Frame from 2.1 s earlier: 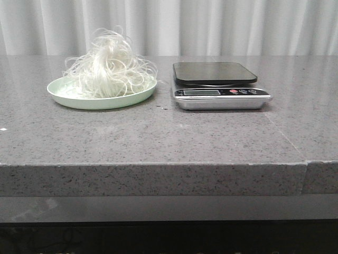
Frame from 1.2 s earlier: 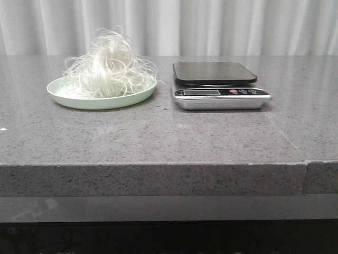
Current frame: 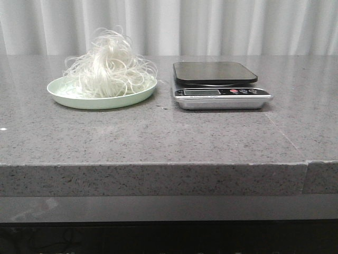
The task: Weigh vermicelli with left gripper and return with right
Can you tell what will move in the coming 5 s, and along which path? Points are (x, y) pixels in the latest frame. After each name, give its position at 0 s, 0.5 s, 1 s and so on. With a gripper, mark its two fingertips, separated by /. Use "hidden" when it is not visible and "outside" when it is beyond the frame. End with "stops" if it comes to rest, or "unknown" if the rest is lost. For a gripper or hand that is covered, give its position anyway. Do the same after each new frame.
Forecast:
white vermicelli bundle: (110, 70) (110, 70) (110, 70) (110, 70) (110, 70) (110, 71) (109, 58) (160, 12) (202, 20) (213, 47) (214, 49)
left gripper: outside outside outside (61, 41)/(23, 35) (108, 60)/(76, 54) (111, 72)/(91, 66) (104, 47)/(88, 42) outside outside (220, 19)/(186, 13) outside

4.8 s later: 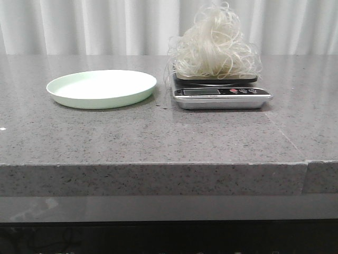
white vermicelli bundle: (214, 49) (214, 49) (214, 49) (214, 49) (214, 49) (214, 51) (214, 54) (217, 39) (172, 13) (120, 41) (108, 68)
right gripper: outside outside outside outside (219, 12)/(252, 10) (209, 25)/(243, 19) (199, 43)/(228, 33) outside outside (92, 37)/(112, 30) (88, 30)/(117, 25)

